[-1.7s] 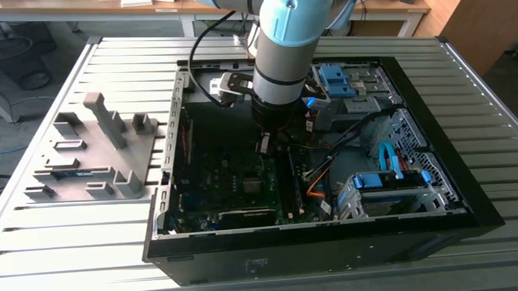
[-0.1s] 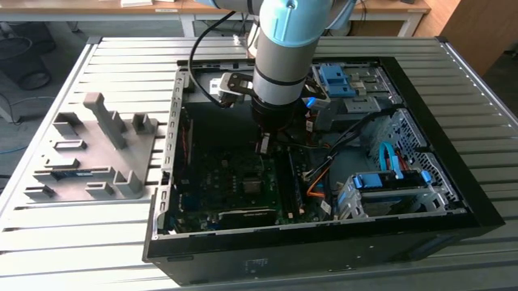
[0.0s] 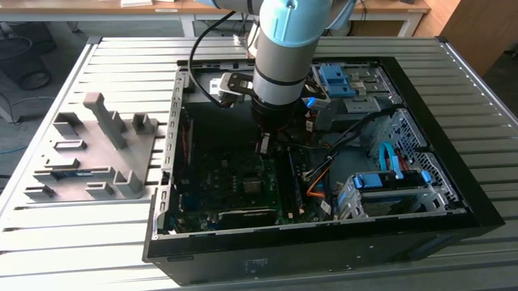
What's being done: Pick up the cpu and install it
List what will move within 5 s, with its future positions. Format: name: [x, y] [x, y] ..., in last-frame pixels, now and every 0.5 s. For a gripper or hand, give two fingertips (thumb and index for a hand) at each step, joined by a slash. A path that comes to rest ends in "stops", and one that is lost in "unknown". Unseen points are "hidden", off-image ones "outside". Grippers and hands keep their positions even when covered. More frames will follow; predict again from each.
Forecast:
human hand: outside outside outside outside outside outside outside outside outside [497, 137]/[507, 145] [490, 229]/[499, 242]

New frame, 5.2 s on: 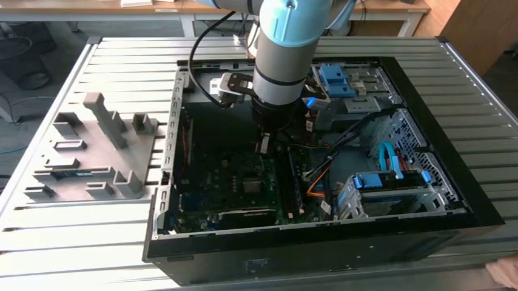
human hand: [487, 266]/[496, 280] outside outside outside outside outside outside outside [251, 78]/[296, 48] [250, 85]/[297, 50] [250, 88]/[298, 51]

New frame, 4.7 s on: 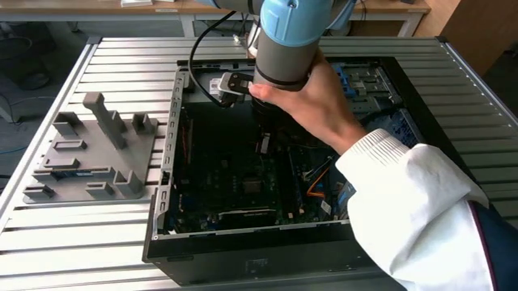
human hand: [249, 88]/[298, 51] [251, 87]/[298, 50] [252, 86]/[299, 49] [254, 84]/[300, 46] [255, 82]/[302, 42] [253, 76]/[304, 36] [251, 70]/[306, 29] [251, 66]/[308, 24] [251, 62]/[310, 20] [252, 59]/[312, 15] [252, 57]/[313, 13]
gripper: [264, 152]/[264, 152] [264, 152]/[264, 152] [264, 152]/[264, 152] [266, 152]/[266, 152] [272, 154]/[272, 154] [271, 158]/[271, 158] [268, 165]/[268, 165] [268, 169]/[268, 170] stops

